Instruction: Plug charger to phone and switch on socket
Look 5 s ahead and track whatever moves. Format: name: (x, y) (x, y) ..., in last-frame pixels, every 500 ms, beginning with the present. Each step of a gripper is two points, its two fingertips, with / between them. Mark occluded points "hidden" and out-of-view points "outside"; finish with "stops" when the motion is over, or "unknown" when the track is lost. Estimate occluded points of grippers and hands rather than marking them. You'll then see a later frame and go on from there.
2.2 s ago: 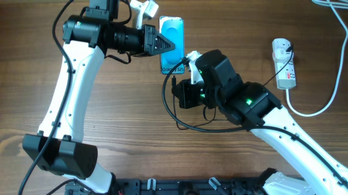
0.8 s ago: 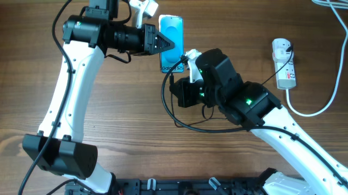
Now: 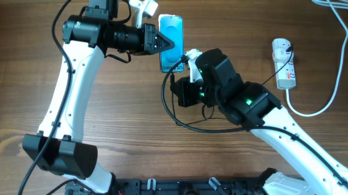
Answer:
blue-screen Galaxy phone: (171, 43) (171, 43) (170, 44) (166, 52) (164, 66) (171, 75) (173, 80) (175, 84) (176, 85) stops
black charger cable plug: (172, 78) (172, 77) (171, 77) (167, 83) (165, 92) (171, 100) (173, 103) (175, 106) stops
robot's left gripper: (172, 45)/(173, 45) (172, 45)/(173, 45) (171, 45)/(172, 45) (169, 50)/(169, 50) (163, 66)/(164, 66) (174, 76)/(174, 76) (173, 81)/(174, 80) (174, 85)/(176, 84) (169, 85)/(176, 84) (126, 65)/(148, 56) (101, 51)/(128, 43)
robot's right gripper: (173, 87)/(173, 87) (172, 85)/(172, 85) (171, 84)/(171, 84) (170, 91)/(183, 88) (183, 100)/(207, 96) (190, 93)/(214, 92) (190, 92)/(214, 92) (190, 92)/(214, 92) (190, 93)/(214, 93) (244, 78)/(270, 91) (331, 42)/outside

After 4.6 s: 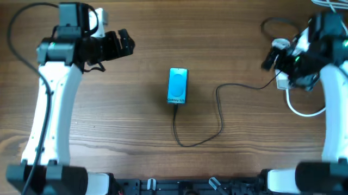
robot's left gripper: (108, 52)/(134, 44) (100, 51)/(128, 43) stops
robot's right gripper: (264, 66)/(291, 80) (327, 44)/(347, 67) (298, 64)/(315, 84) (295, 64)/(310, 83) (293, 62)/(307, 82) (292, 63)/(307, 82) (284, 69)/(300, 89) (307, 66)/(326, 92) (286, 88)/(304, 112) (275, 83)/(294, 105) (254, 91)/(285, 87)

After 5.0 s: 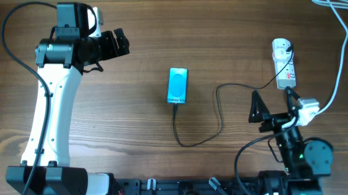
robot's left gripper: (101, 51)/(128, 43) (101, 51)/(128, 43) (101, 51)/(128, 43) (101, 51)/(128, 43) (101, 51)/(128, 43) (101, 51)/(128, 43) (95, 92)/(123, 86) (92, 103)/(120, 101) (89, 99)/(117, 98) (88, 105)/(116, 102) (88, 105)/(117, 103)
robot's right gripper: (254, 91)/(285, 87) (247, 98)/(278, 92) (248, 100)/(278, 98) stops

